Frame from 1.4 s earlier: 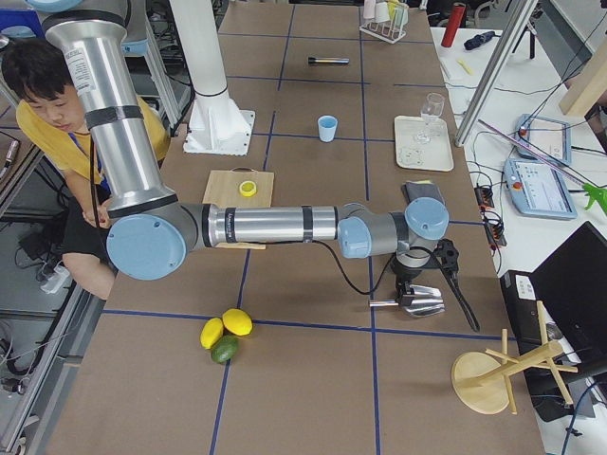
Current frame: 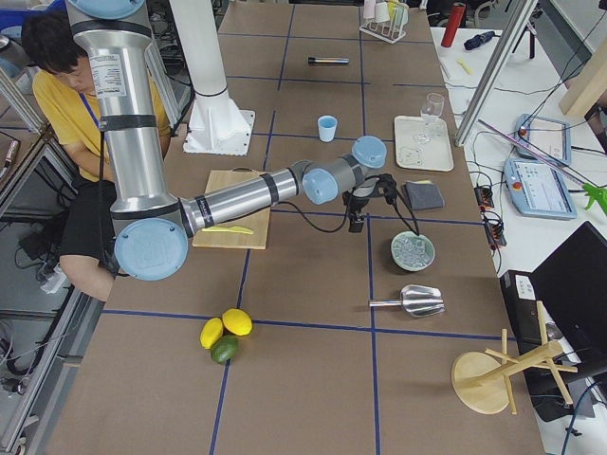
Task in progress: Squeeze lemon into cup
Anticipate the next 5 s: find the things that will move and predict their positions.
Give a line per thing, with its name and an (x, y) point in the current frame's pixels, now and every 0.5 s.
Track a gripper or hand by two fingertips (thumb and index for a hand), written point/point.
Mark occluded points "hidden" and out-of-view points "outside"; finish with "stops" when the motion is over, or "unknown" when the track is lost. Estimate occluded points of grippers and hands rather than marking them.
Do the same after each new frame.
yellow lemon slice: hidden hidden (248, 188) (248, 188) (248, 188) (248, 188) (248, 188) (248, 188) (251, 183) (254, 177) (263, 167)
robot's left gripper: outside outside/(352, 4) outside/(346, 4) stops
robot's right gripper: (347, 206)/(352, 231) (300, 170)/(302, 191) (260, 158)/(262, 177) (250, 162)/(250, 180) (251, 168)/(250, 185) (249, 174)/(248, 192) (249, 179)/(246, 195) (249, 182)/(247, 195) (249, 181)/(248, 191) (251, 179)/(250, 187) (260, 168)/(258, 176)

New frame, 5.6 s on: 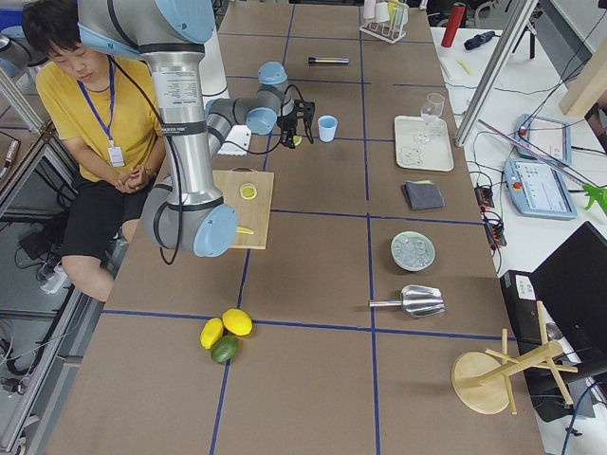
yellow lemon slice: (295, 140) (320, 119) (330, 111) (330, 114) hidden hidden hidden hidden hidden hidden hidden
hand (person's right) on the left: (130, 174)/(136, 185) (129, 170)/(136, 185) (130, 171)/(137, 185) (130, 174)/(137, 186) (130, 176)/(136, 186) (129, 176)/(136, 186) (131, 176)/(137, 184) (133, 175)/(139, 182) (120, 157)/(123, 163) (95, 125)/(92, 129) (70, 92)/(60, 95)
hand (person's left) on the right: (136, 169)/(128, 182) (139, 169)/(129, 182) (141, 168)/(129, 181) (141, 168)/(129, 180) (141, 168)/(128, 179) (141, 169)/(126, 179) (139, 170)/(126, 182) (136, 170)/(125, 184) (133, 173)/(124, 186) (131, 177)/(123, 187) (128, 181)/(121, 187)
robot's left gripper: outside/(344, 1) outside/(344, 2) outside/(344, 2) outside/(344, 2) outside/(344, 1) outside/(344, 2) outside/(344, 5) (349, 19)/(345, 25) (348, 45)/(346, 53) (344, 53)/(342, 62) (343, 58)/(341, 65)
robot's right gripper: (296, 138)/(293, 147) (325, 114)/(322, 122) (333, 110)/(330, 117) (330, 113)/(327, 121) (329, 113)/(324, 122) (329, 112)/(324, 124) (330, 111)/(324, 124) (333, 116)/(326, 133) (337, 134)/(332, 152) stops

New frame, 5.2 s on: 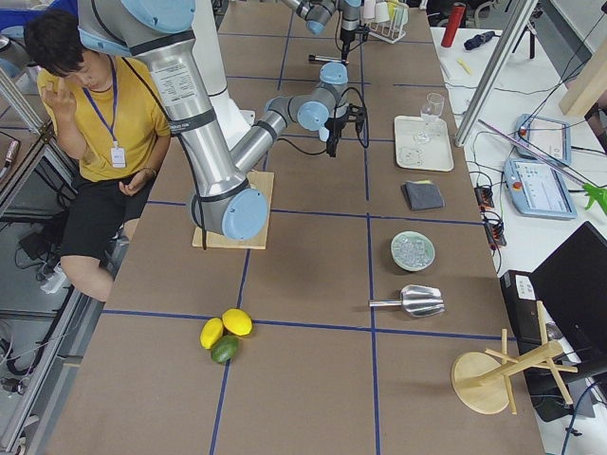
steel muddler with black tip: (328, 60) (331, 62) (336, 66) (342, 75) (345, 82) (345, 89) (342, 94) (338, 99) (333, 106) (332, 108) (337, 102)
hand (person's right) on the left: (62, 82)/(49, 83) (60, 81)/(48, 83) (59, 80)/(46, 82) (57, 80)/(45, 80) (57, 80)/(45, 80) (57, 80)/(45, 80) (72, 150)/(60, 154) (87, 224)/(77, 233) (88, 224)/(80, 231) (74, 232)/(65, 236) (65, 235)/(55, 238)
robot's left gripper: (342, 61)/(342, 64) (349, 60)/(348, 63) (350, 72)/(347, 74) (353, 82)/(348, 83) (356, 73)/(351, 75) (354, 75)/(349, 78) (352, 82)/(347, 85) (347, 87)/(342, 89) (344, 96)/(339, 99) stops
robot's right gripper: (337, 138)/(332, 156) (338, 136)/(333, 154) (346, 140)/(340, 159) (357, 150)/(350, 170) (361, 160)/(354, 180) (360, 167)/(352, 187) stops

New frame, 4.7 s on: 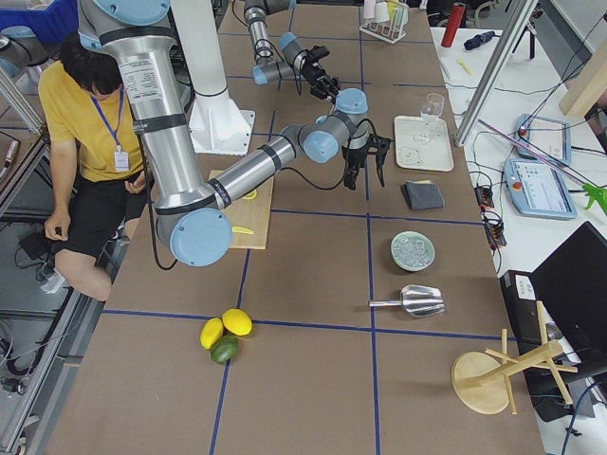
steel muddler with black tip: (332, 109) (342, 95) (352, 81) (361, 69) (369, 67) (362, 51) (345, 45) (334, 44) (334, 47) (335, 50) (337, 52)
hand (person's right) on the left: (66, 236)/(57, 238) (64, 235)/(54, 238) (61, 233)/(50, 238) (59, 232)/(48, 238) (59, 233)/(51, 239) (61, 239)/(54, 244) (59, 241)/(54, 251) (60, 244)/(55, 257) (68, 249)/(59, 261) (76, 253)/(64, 264) (78, 254)/(65, 264)
hand (person's left) on the right: (132, 181)/(125, 187) (113, 199)/(116, 209) (94, 217)/(107, 230) (79, 234)/(100, 249) (87, 236)/(100, 250) (78, 231)/(96, 249) (73, 220)/(79, 236) (72, 212)/(69, 227) stops
robot's left gripper: (342, 100)/(337, 102) (342, 98)/(337, 101) (352, 73)/(347, 76) (371, 54)/(366, 57) (384, 54)/(380, 58) (378, 39)/(375, 41) (352, 39)/(351, 40) (350, 39)/(350, 42) (350, 47)/(349, 50) (350, 50)/(349, 53) (353, 53)/(352, 57)

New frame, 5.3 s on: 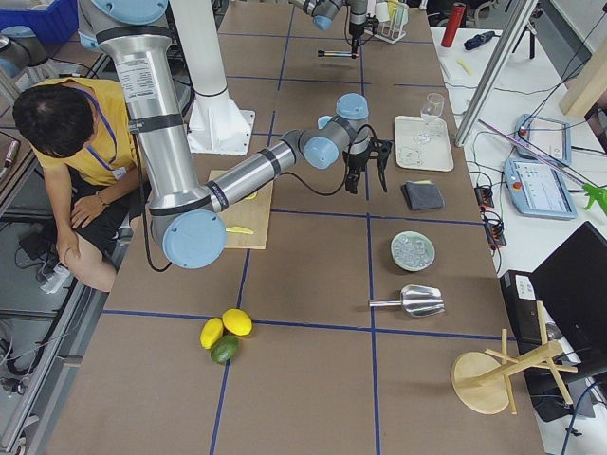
hand (person's right) on the left: (79, 254)/(66, 264) (71, 249)/(60, 258) (63, 245)/(53, 251) outside outside outside outside outside outside outside outside
hand (person's left) on the right: (75, 209)/(71, 226) (82, 208)/(80, 224) (88, 207)/(89, 221) outside outside outside outside outside outside outside outside
robot's left gripper: (352, 54)/(351, 57) (351, 55)/(351, 58) (350, 55)/(350, 59) (352, 49)/(351, 59) (354, 35)/(351, 43) (359, 9)/(354, 16) outside outside/(350, 2) outside/(350, 7) outside/(347, 4) outside/(347, 5)
robot's right gripper: (361, 172)/(354, 192) (361, 172)/(354, 193) (360, 172)/(352, 193) (360, 170)/(353, 191) (361, 182)/(356, 205) (365, 224)/(365, 250) (361, 256)/(364, 286) (356, 268)/(360, 299) stops

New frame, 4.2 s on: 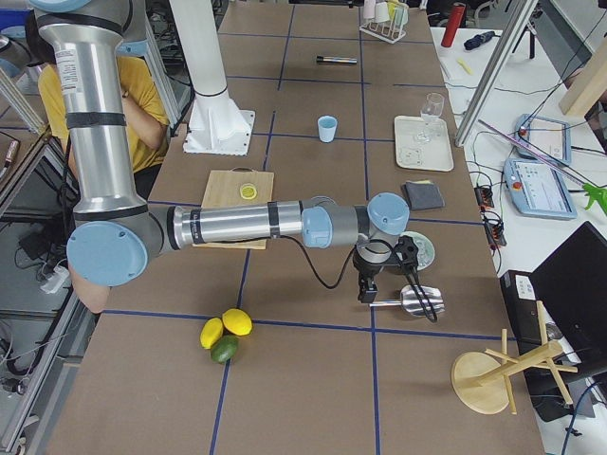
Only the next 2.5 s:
robot's right gripper: (357, 267)/(361, 297) (356, 270)/(360, 300) (359, 271)/(364, 302) (358, 276)/(363, 307) (360, 275)/(365, 306) (357, 286)/(360, 318)

